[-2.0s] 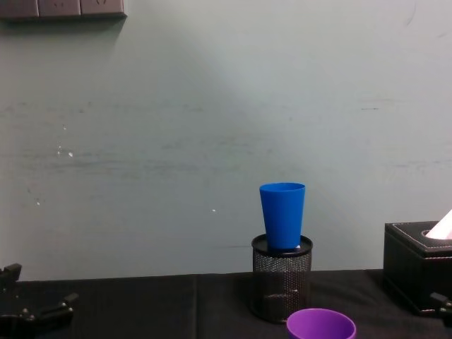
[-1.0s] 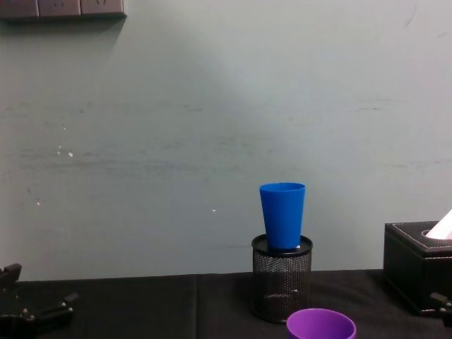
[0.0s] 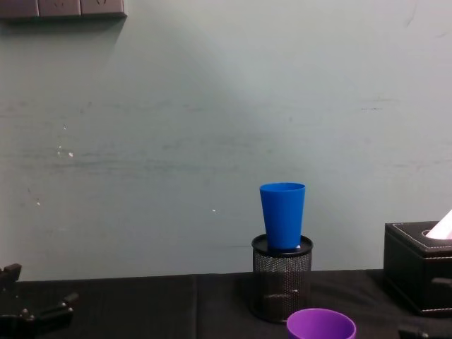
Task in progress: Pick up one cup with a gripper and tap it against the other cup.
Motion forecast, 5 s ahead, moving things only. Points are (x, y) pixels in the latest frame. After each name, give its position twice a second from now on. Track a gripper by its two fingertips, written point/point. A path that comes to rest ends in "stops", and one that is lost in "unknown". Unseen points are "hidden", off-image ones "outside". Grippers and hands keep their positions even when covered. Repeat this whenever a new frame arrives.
purple plastic cup: (321, 338) (321, 338) (321, 338) (321, 338) (321, 338) (321, 338) (322, 318) (323, 293) (325, 268) (323, 261) (321, 257)
robot's right gripper: (402, 334)/(434, 287) outside/(417, 312) outside/(388, 313) outside/(360, 318) outside/(336, 320) outside/(329, 327) outside/(320, 328) (305, 321)/(326, 295) (308, 264)/(329, 243) (300, 253)/(322, 232) (300, 252)/(322, 232)

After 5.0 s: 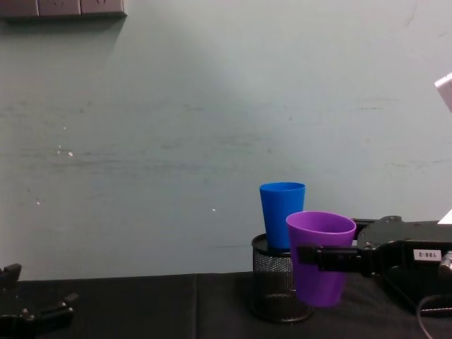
purple plastic cup: (321, 257) (320, 257) (320, 257) (320, 257) (320, 257) (320, 257) (317, 247) (307, 230) (295, 214) (286, 210) (284, 209)
robot's right gripper: (300, 252)/(322, 232) (300, 252)/(321, 231) (299, 252)/(321, 231) (299, 252)/(321, 231) (299, 252)/(321, 231) (299, 252)/(321, 231) (300, 247)/(321, 228) (289, 225)/(309, 208) (278, 205)/(298, 189) (268, 205)/(289, 190) (266, 204)/(287, 190)

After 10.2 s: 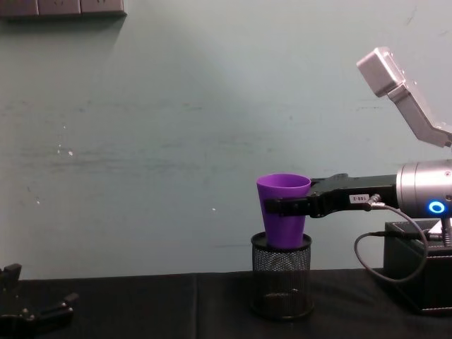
purple plastic cup: (284, 210) (284, 210) (282, 210) (292, 219) (306, 228) (317, 250) (322, 270) (326, 290) (332, 311) (335, 325) (333, 331)
robot's right gripper: (267, 205)/(288, 190) (267, 205)/(288, 190) (264, 204)/(285, 190) (273, 213)/(294, 196) (286, 220)/(307, 201) (298, 247)/(320, 225) (300, 269)/(323, 246) (304, 287)/(327, 264) (313, 320)/(335, 295) (315, 326)/(338, 302) (314, 337)/(337, 312)

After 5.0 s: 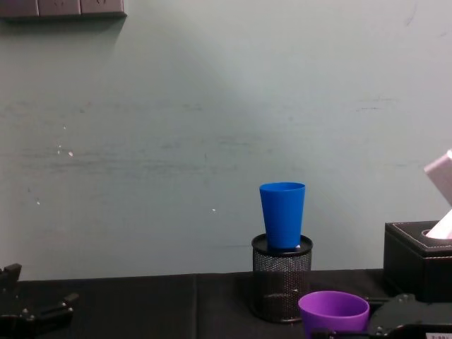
purple plastic cup: (333, 331) (335, 334) (341, 335) stops
robot's right gripper: (314, 337)/(337, 312) outside/(338, 317) outside/(345, 311) (332, 309)/(367, 273) (368, 314)/(413, 274) (387, 301)/(442, 269) (400, 297)/outside stops

